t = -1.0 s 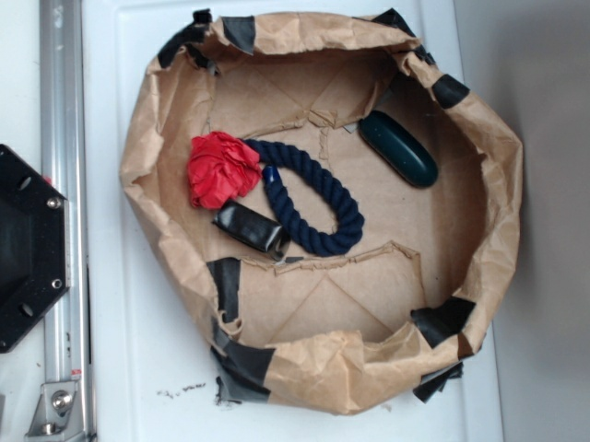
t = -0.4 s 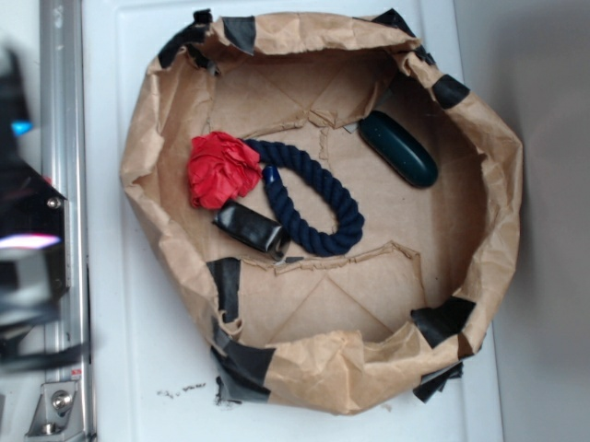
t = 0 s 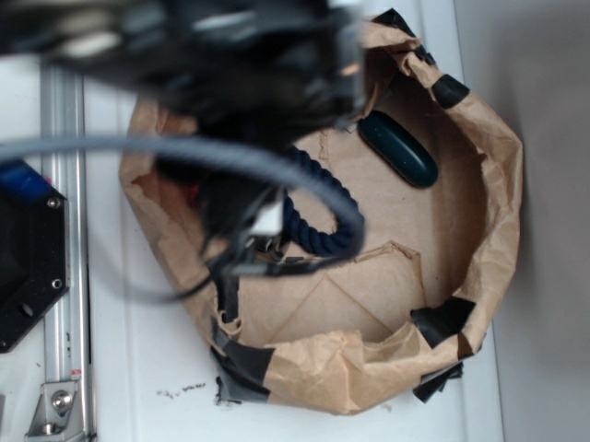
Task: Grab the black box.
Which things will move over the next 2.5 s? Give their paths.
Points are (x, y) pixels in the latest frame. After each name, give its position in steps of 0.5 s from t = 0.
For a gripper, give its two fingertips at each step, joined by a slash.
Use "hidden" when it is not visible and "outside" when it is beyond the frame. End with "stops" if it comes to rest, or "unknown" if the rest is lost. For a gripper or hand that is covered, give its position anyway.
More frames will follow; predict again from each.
black robot gripper: (198, 138)/(277, 147) (260, 119)/(326, 136) (266, 167)/(329, 191) (224, 200)/(287, 228) (221, 212)/(281, 242) (224, 214)/(284, 242)

